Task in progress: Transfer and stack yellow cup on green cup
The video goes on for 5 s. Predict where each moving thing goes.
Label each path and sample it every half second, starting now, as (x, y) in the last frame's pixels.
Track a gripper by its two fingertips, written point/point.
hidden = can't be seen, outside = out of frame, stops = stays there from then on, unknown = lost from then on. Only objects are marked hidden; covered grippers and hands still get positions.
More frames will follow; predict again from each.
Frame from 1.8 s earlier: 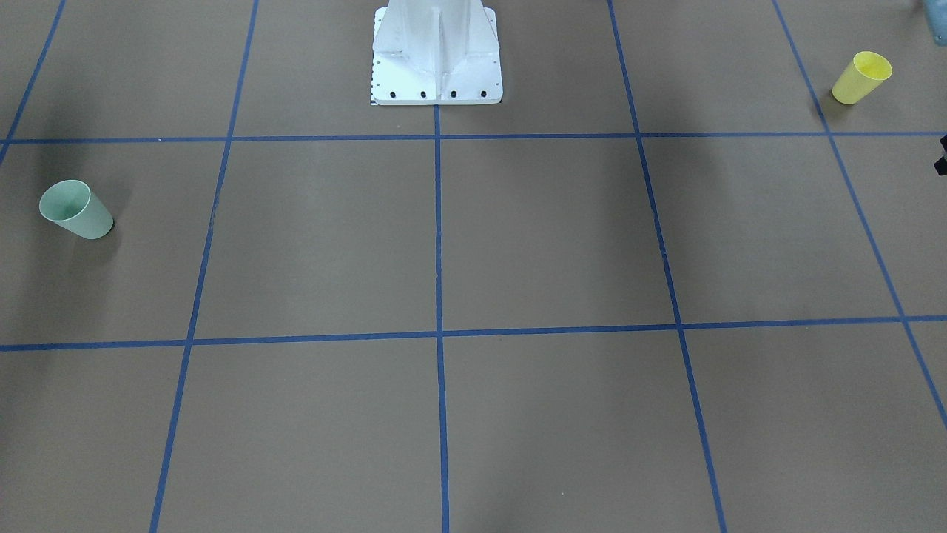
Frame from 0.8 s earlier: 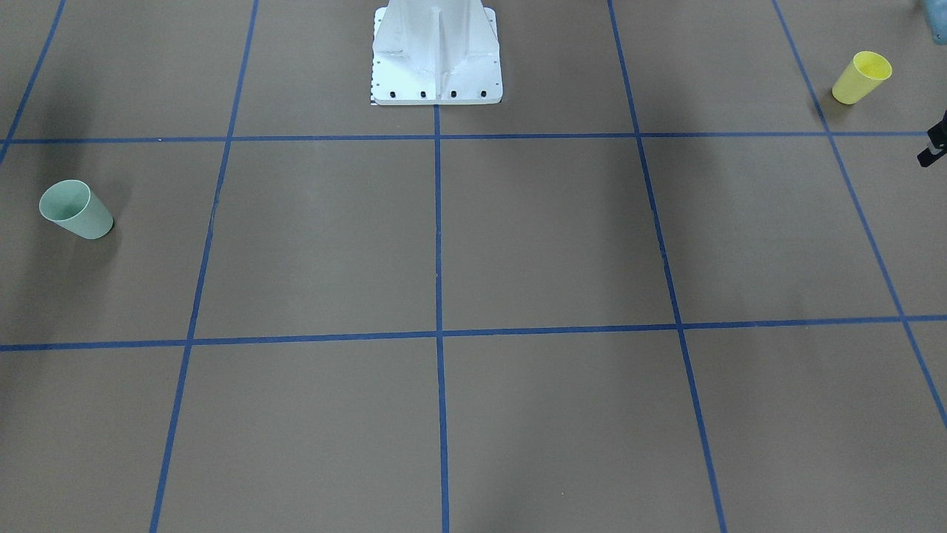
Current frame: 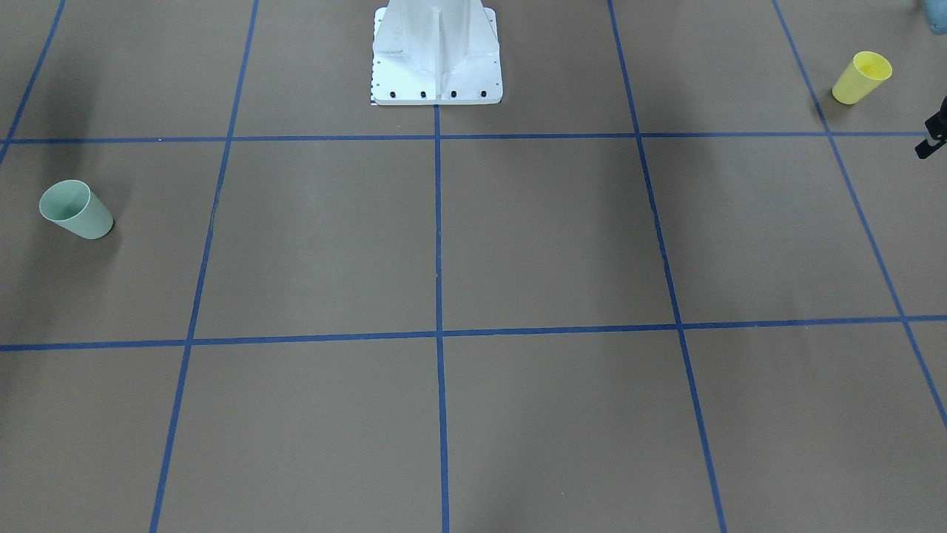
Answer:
robot's left gripper: outside/(918, 155) outside/(917, 153) (925, 149)/(900, 173) (873, 155)/(861, 193) (846, 126)/(849, 168) (828, 93)/(843, 132) (833, 83)/(853, 117) (826, 75)/(847, 108) (827, 70)/(849, 102) (836, 72)/(858, 103) (844, 76)/(864, 106)

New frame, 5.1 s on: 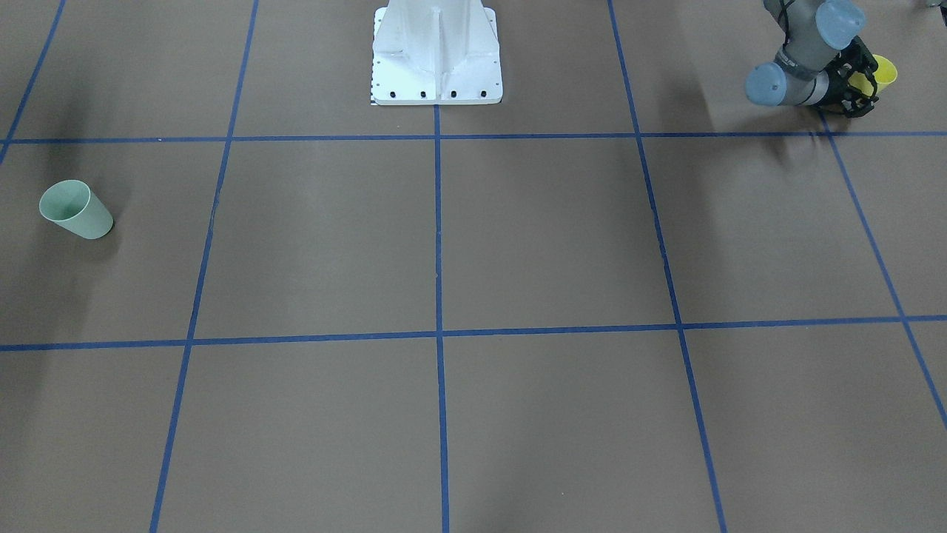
yellow cup: (869, 80) (900, 83) (924, 95) (887, 183) (851, 270) (759, 300) (640, 300) (554, 278) (477, 249) (407, 221) (423, 207)
robot's left gripper: (848, 76)/(866, 104) (882, 66)/(895, 91) (922, 104)/(923, 134) (922, 199)/(907, 228) (861, 297)/(827, 312) (731, 362)/(690, 357) (649, 350)/(603, 331) (522, 302)/(483, 278) (466, 279)/(438, 250) (409, 258)/(391, 222) (418, 237)/(408, 202)
robot's right gripper: outside outside outside outside outside (5, 196)/outside (21, 208)/outside (46, 218)/outside (114, 223)/(53, 235) (232, 203)/(175, 218) (321, 176)/(266, 189)

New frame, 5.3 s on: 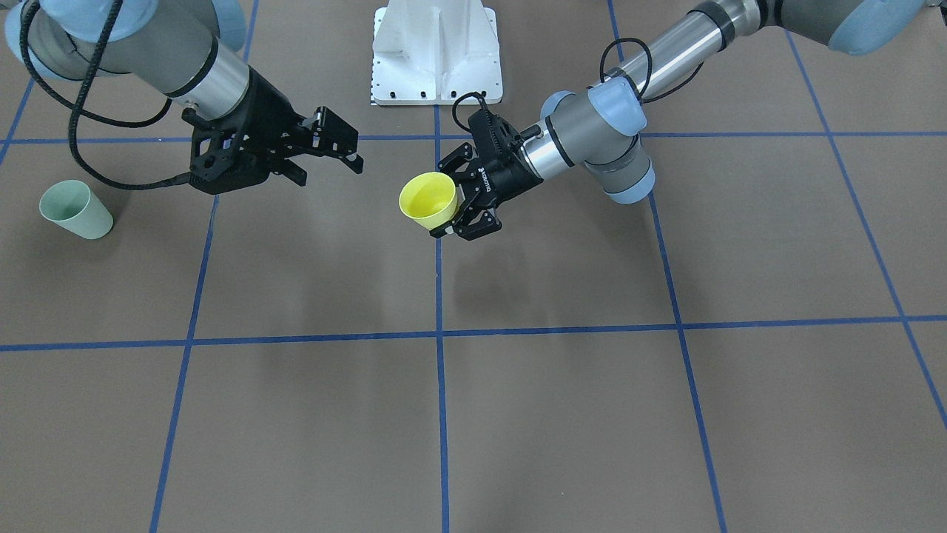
yellow cup: (432, 200) (429, 194) (426, 189) (420, 183) (413, 176) (408, 170) (406, 164) (406, 159) (400, 155) (364, 165) (327, 175)
robot's left gripper: (429, 235)/(420, 200) (427, 229)/(418, 194) (423, 223)/(415, 188) (417, 217)/(409, 182) (410, 211)/(402, 175) (401, 200)/(393, 164) (396, 195)/(389, 159) (395, 193)/(388, 158) (394, 194)/(385, 150) (408, 197)/(395, 148) (423, 193)/(410, 144)
robot's right gripper: (360, 167)/(304, 180) (388, 164)/(334, 177) (400, 165)/(346, 178) (400, 170)/(347, 182) (401, 172)/(350, 183) (402, 172)/(358, 181) (400, 171)/(367, 179) (393, 172)/(382, 175) (393, 172)/(381, 175) (369, 176)/(366, 177) (305, 183)/(302, 184)

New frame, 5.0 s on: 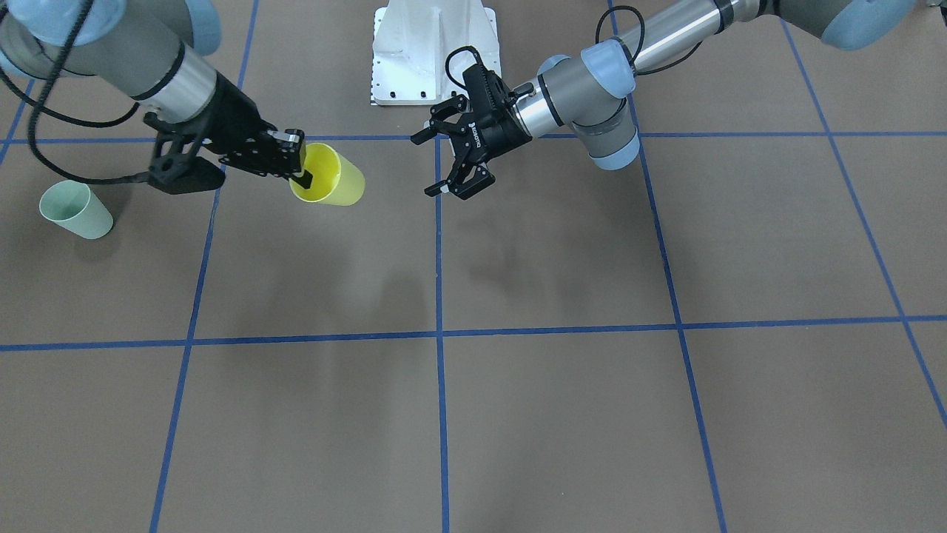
yellow cup: (327, 175) (226, 175) (125, 176) (51, 177) (44, 182) (37, 186) (37, 187) (50, 193) (64, 199) stops
robot's left gripper: (423, 193)/(410, 144) (450, 225)/(425, 179) (466, 240)/(436, 194) (468, 241)/(437, 196) (469, 242)/(436, 197) (469, 241)/(436, 196) (469, 241)/(436, 196) (470, 242)/(436, 198) (472, 244)/(437, 200) (497, 258)/(459, 216) (640, 343)/(587, 310)
robot's right gripper: (304, 184)/(301, 184) (136, 192)/(133, 191) (27, 178)/(25, 177) outside outside outside outside outside (9, 186)/outside (12, 190)/outside outside

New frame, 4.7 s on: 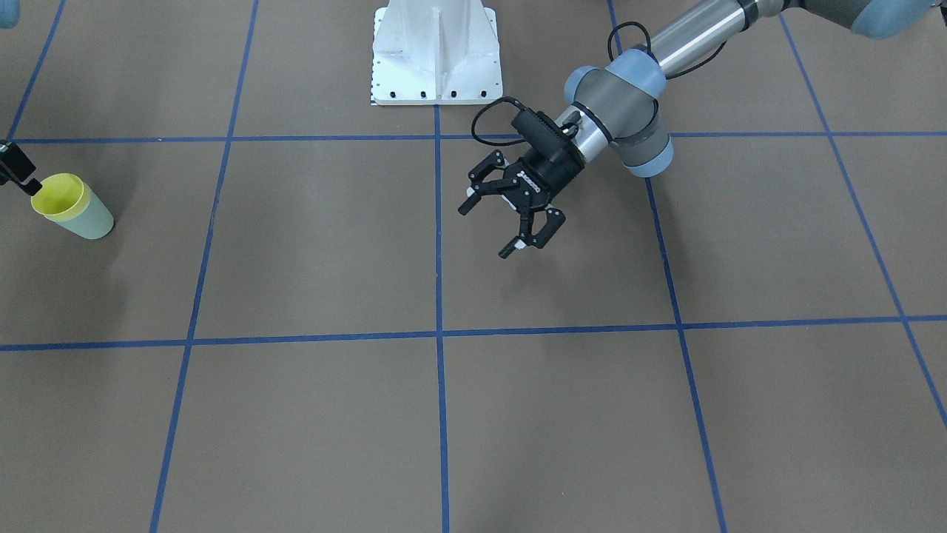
robot's left gripper: (551, 290)/(507, 253) (721, 372)/(663, 340) (897, 345)/(838, 327) outside outside outside outside/(940, 169) outside/(939, 167) outside/(937, 168) stops
robot's right gripper: (9, 196)/outside outside outside outside outside outside outside outside outside stops

